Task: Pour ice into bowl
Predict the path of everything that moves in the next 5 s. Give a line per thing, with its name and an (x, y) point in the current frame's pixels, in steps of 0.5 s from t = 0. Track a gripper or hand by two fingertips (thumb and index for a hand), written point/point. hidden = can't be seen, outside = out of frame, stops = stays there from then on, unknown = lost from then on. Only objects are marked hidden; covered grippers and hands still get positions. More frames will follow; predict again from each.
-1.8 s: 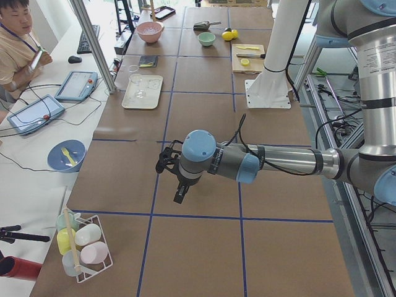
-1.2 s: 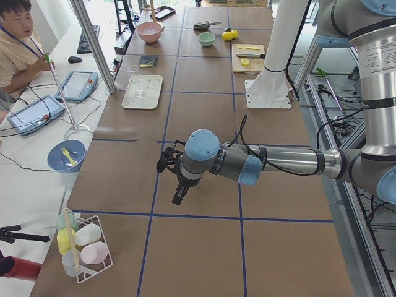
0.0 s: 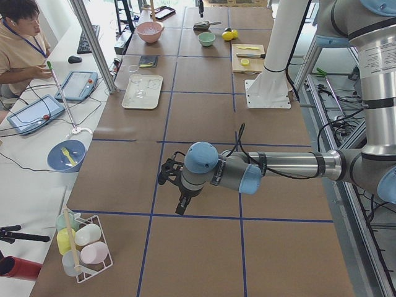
green bowl: (207, 39) (207, 39) (207, 39) (206, 39) (205, 40) (203, 57) (201, 73) (199, 89) (199, 93) (199, 97) (199, 98)
hand on the left: (46, 66)/(52, 71) (43, 64)/(48, 68) (39, 63)/(43, 66) outside outside outside outside outside outside outside outside
robot's left gripper: (181, 209)/(190, 189) (181, 209)/(190, 188) (181, 208)/(190, 187) (180, 207)/(190, 186) (180, 206)/(190, 186) (180, 206)/(190, 186) (179, 206)/(189, 186) (175, 199)/(187, 180) (174, 197)/(187, 179) (177, 191)/(189, 174) (178, 176)/(192, 161)
robot's right gripper: (202, 16)/(200, 12) (202, 29)/(202, 25) (204, 35)/(205, 31) (206, 36)/(206, 34) (205, 35)/(206, 34) (203, 41)/(203, 41) (201, 62)/(201, 62) (203, 85)/(203, 85) (202, 93)/(203, 93) (202, 94)/(203, 92) (195, 75)/(201, 71)

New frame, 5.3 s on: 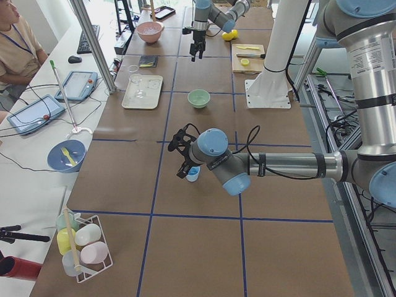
light blue cup: (192, 171) (192, 171) (192, 171) (192, 171) (192, 171) (192, 171) (192, 171) (192, 171) (191, 171) (190, 168) (193, 141)
hand on the left: outside outside (13, 37)/(12, 33) (13, 32)/(10, 27) (12, 27)/(9, 21) outside outside outside outside outside outside
robot's left gripper: (181, 172)/(192, 155) (187, 168)/(194, 150) (196, 172)/(198, 154) (207, 178)/(207, 161) (203, 178)/(203, 163) (197, 179)/(197, 164) (195, 181)/(195, 166) (191, 181)/(190, 166) (188, 181)/(187, 167) (186, 179)/(185, 168) (184, 156)/(187, 147)
robot's right gripper: (193, 61)/(200, 59) (192, 51)/(199, 49) stops

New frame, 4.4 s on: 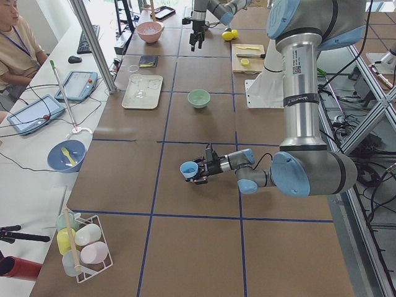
light blue cup: (189, 171) (193, 144) (196, 117) (199, 99) (200, 96) (197, 101) (195, 102) (193, 100) (192, 97) (191, 95) (191, 93)
robot's left gripper: (186, 179)/(185, 169) (184, 160)/(186, 151) (185, 126)/(190, 120) (193, 99)/(198, 97) (193, 95)/(199, 97) (191, 98)/(196, 104) (188, 98)/(192, 107) (186, 95)/(190, 105) (185, 94)/(189, 104) (185, 93)/(189, 103) (184, 87)/(189, 97)

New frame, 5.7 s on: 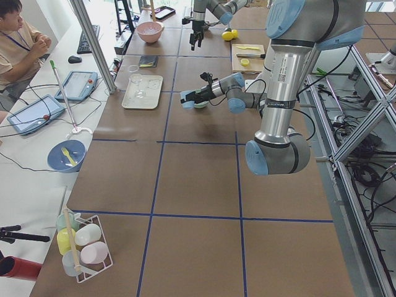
light blue cup: (187, 100) (186, 117) (185, 135) (186, 147) (190, 153) (194, 159) (197, 162) stops
hand on the left: (43, 41)/(48, 43) (54, 43)/(59, 45) (65, 44)/(69, 46) (69, 45)/(74, 46) (67, 43)/(71, 45) (64, 42)/(69, 43) stops
hand on the right: (45, 39)/(49, 43) (55, 40)/(60, 45) (66, 42)/(71, 46) (70, 42)/(72, 45) (65, 39)/(63, 42) (61, 37)/(54, 38) (57, 37)/(49, 39) (56, 38)/(49, 42) stops
robot's left gripper: (181, 103)/(187, 105) (184, 125)/(188, 120) (182, 144)/(183, 137) (182, 159)/(181, 149) (190, 166)/(189, 155) (190, 169)/(190, 159) (192, 170)/(192, 160) (194, 172)/(194, 159) (196, 172)/(195, 157) (202, 170)/(201, 156) (205, 170)/(205, 156)

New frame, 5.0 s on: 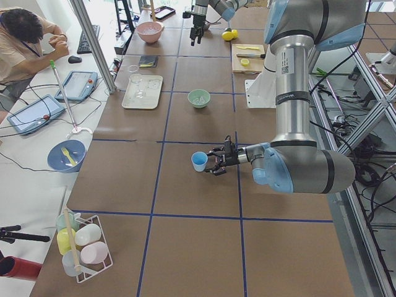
hand on the right: (54, 38)/(50, 42) outside (45, 37)/(40, 40) outside outside outside outside outside (24, 30)/(19, 33) (27, 33)/(22, 37) (31, 37)/(26, 42)
robot's left gripper: (205, 170)/(205, 156) (206, 171)/(206, 156) (209, 173)/(212, 157) (209, 174)/(213, 158) (204, 177)/(208, 160) (196, 176)/(202, 160) (179, 179)/(187, 164) (166, 190)/(174, 172) (169, 196)/(175, 177) stops
robot's right gripper: (192, 45)/(198, 43) (192, 45)/(198, 43) (192, 45)/(198, 43) (191, 45)/(198, 43) (191, 45)/(197, 43) (191, 44)/(197, 43) (192, 47)/(198, 45) (198, 69)/(204, 66) (196, 87)/(202, 82) (199, 95)/(204, 88) (201, 94)/(202, 93)

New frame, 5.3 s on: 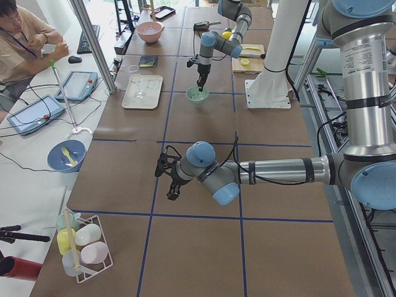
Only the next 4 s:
green bowl: (197, 95) (197, 74) (196, 53) (197, 42) stops
hand on the left: (63, 43)/(67, 45) (49, 33)/(52, 32) (34, 22)/(36, 18) (27, 18)/(28, 12) (26, 18)/(27, 12) (25, 19)/(26, 13) (25, 18)/(25, 12) stops
robot's left gripper: (169, 195)/(174, 175) (169, 195)/(174, 175) (169, 194)/(174, 174) (169, 192)/(175, 172) (170, 191)/(175, 171) (170, 191)/(175, 171) (170, 191)/(175, 172) (169, 195)/(178, 177) (159, 215)/(170, 195)
robot's right gripper: (201, 90)/(201, 90) (200, 68)/(200, 68) (197, 46)/(197, 46) (199, 36)/(199, 36) (200, 37)/(200, 37) (200, 37)/(200, 37) (199, 39)/(200, 37) (196, 29)/(197, 25) (195, 7)/(195, 2)

